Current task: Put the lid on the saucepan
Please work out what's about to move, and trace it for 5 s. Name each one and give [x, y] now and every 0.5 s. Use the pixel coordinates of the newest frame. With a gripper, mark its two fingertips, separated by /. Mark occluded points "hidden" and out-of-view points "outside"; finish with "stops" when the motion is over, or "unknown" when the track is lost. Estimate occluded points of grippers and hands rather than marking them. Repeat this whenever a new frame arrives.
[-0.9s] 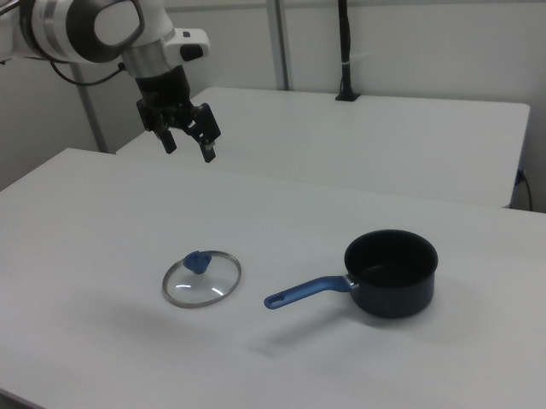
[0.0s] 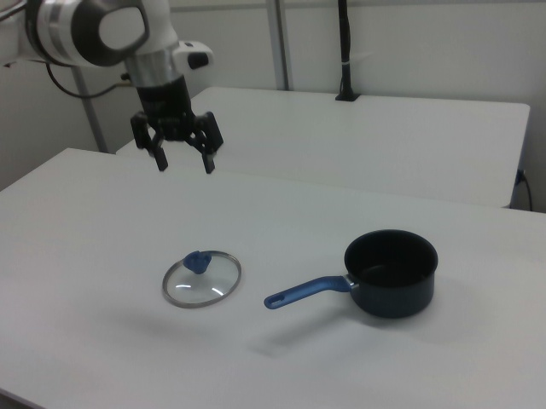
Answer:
glass lid with blue knob: [202, 279] [202, 278] [201, 276] [204, 271] [207, 263] [219, 252] [307, 213] [346, 217] [369, 235] [387, 249] [384, 248]
gripper: [210, 171]/[167, 170] [207, 236]/[174, 227] [209, 269]/[181, 258] [214, 262]/[186, 252] [211, 264]/[190, 256] [222, 239]/[203, 232] [303, 187]/[280, 180] [393, 209]/[369, 201] [398, 229]/[373, 221] [396, 238]/[371, 230] [395, 237]/[371, 229]

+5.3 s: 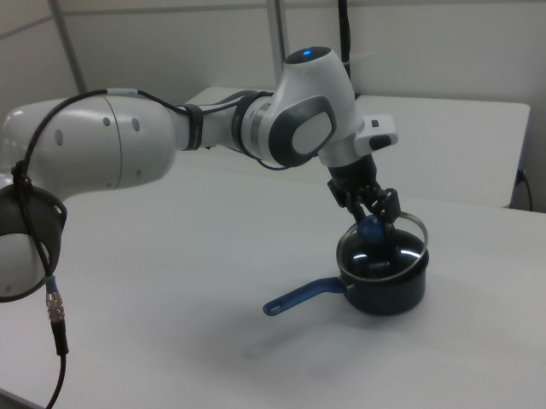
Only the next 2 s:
gripper: [391, 234]/[366, 225] [391, 235]/[365, 227] [396, 226]/[359, 215] [310, 171]/[275, 160] [217, 163]/[186, 154]

